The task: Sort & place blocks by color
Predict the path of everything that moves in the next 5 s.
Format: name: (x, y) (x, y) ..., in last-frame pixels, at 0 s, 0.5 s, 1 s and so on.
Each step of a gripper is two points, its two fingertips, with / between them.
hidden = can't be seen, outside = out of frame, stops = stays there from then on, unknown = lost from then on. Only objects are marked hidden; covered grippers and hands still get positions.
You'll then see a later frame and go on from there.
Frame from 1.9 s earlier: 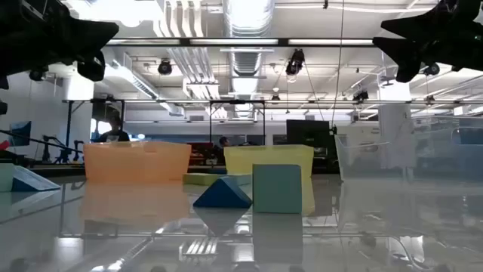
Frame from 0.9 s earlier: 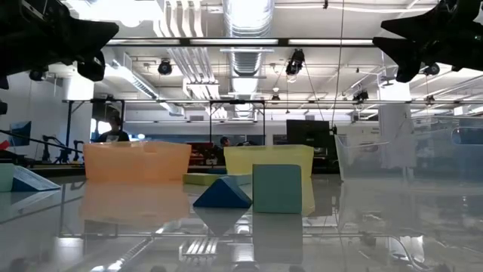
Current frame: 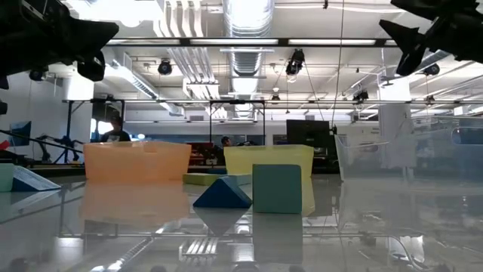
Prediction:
robot's left gripper: (120, 37)/(120, 37) outside outside outside (165, 24)/(165, 24) (178, 53)/(178, 53) (181, 54)/(181, 54) (181, 57)/(181, 57) (176, 35)/(176, 35) (171, 18)/(171, 18) (170, 17)/(170, 17)
robot's right gripper: (374, 22)/(366, 40) (368, 52)/(369, 69) (352, 42)/(356, 58) (328, 45)/(336, 57) (298, 39)/(304, 49) (280, 45)/(280, 56) (263, 57)/(262, 67) (235, 80)/(237, 90) (224, 99)/(226, 109) (216, 119)/(220, 126) (219, 155)/(222, 158)

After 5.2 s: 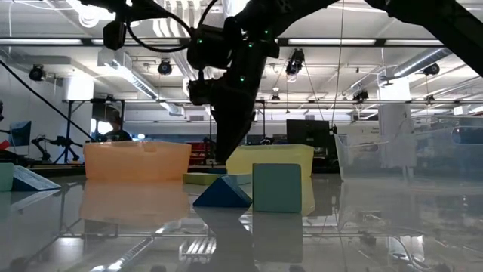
blue half-round block: (217, 173) (217, 173) (217, 173) (218, 171) (220, 146) (263, 76) (325, 98) (388, 120) (385, 139) (383, 157) (381, 172)
robot's left gripper: (167, 15)/(167, 15) (165, 12)/(165, 12) (167, 15)/(167, 15) (167, 15)/(167, 15) (168, 15)/(168, 15) (170, 17)/(170, 17) (173, 19)/(173, 19) (178, 17)/(178, 17) (185, 17)/(185, 17) (185, 18)/(185, 18) outside
robot's right gripper: (220, 157)/(222, 159) (218, 164)/(219, 165) (217, 170)/(219, 170) (218, 170)/(219, 170) (220, 134)/(224, 138) (259, 68)/(273, 77) (322, 76)/(339, 81) (380, 116)/(399, 120) (378, 152)/(396, 153) (369, 151)/(393, 153) (346, 100)/(366, 110)

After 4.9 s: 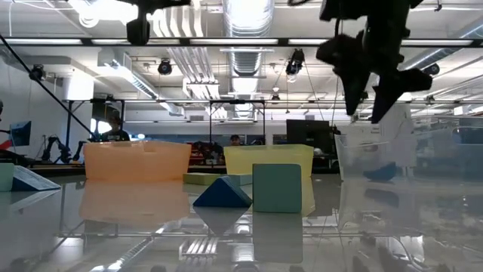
light green rectangular block: (3, 178) (3, 178) (3, 178) (3, 178) (3, 178) (3, 178) (3, 178) (2, 178) (1, 168) (20, 117) (88, 68)
robot's left gripper: (190, 2)/(190, 2) outside outside outside outside outside outside outside outside outside (97, 69)/(92, 61)
robot's right gripper: (351, 110)/(373, 119) (337, 83)/(355, 95) stops

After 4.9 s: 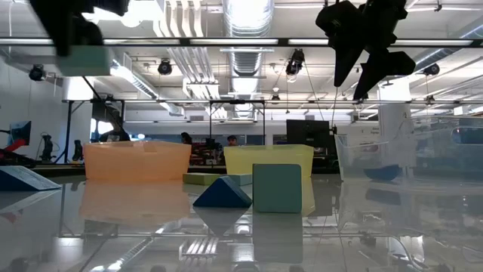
light green rectangular block: (84, 60) (104, 99) (124, 138) (136, 163) (136, 170) stops
robot's left gripper: (73, 66)/(66, 56) (129, 104)/(121, 101) (142, 139)/(132, 138) (140, 152)/(129, 151) (139, 155)/(128, 155) (152, 137)/(140, 139) (183, 51)/(189, 38) (190, 19)/outside (195, 25)/(202, 4) (195, 22)/(201, 1) outside
robot's right gripper: (338, 84)/(355, 96) (338, 84)/(355, 96) (338, 84)/(356, 96) (337, 84)/(356, 96) (337, 84)/(355, 96) (336, 77)/(354, 92) (287, 41)/(300, 59) (283, 30)/(289, 39) (291, 3)/(295, 10) (252, 60)/(258, 66) (204, 121)/(217, 129)

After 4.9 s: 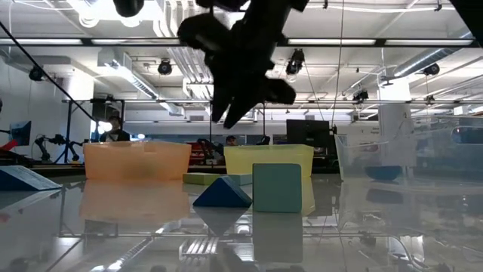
flat yellow block: (204, 179) (204, 179) (204, 179) (204, 175) (204, 172) (225, 151) (251, 125) (266, 110) hidden hidden hidden
robot's right gripper: (216, 115)/(226, 121) (191, 146)/(216, 152) (182, 159)/(204, 159) (183, 180)/(205, 179) (188, 173)/(199, 175) (207, 98)/(217, 106) (255, 90)/(259, 94) (262, 123)/(265, 126) (257, 138)/(260, 141) (256, 165)/(260, 166) (259, 155)/(264, 157)

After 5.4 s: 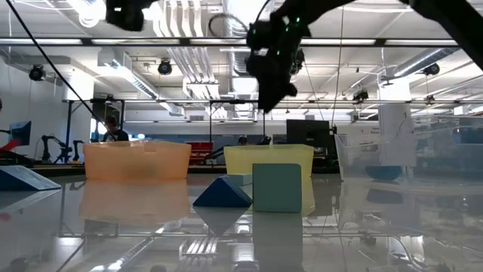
blue triangular block: (23, 180) (23, 180) (23, 180) (23, 180) (25, 180) (29, 179) (85, 102) (154, 7) hidden hidden hidden
robot's left gripper: outside (76, 47)/(78, 19) (63, 91)/(37, 72) (34, 159)/(3, 151) (38, 178)/(7, 174) (33, 189)/(4, 188) (58, 162)/(44, 159) (160, 17)/(158, 5) outside outside outside
robot's right gripper: (260, 109)/(265, 113) (259, 46)/(263, 53) (265, 20)/(269, 28) (270, 24)/(274, 30) (270, 25)/(273, 31) (270, 26)/(274, 31) (263, 16)/(266, 22) outside outside outside outside

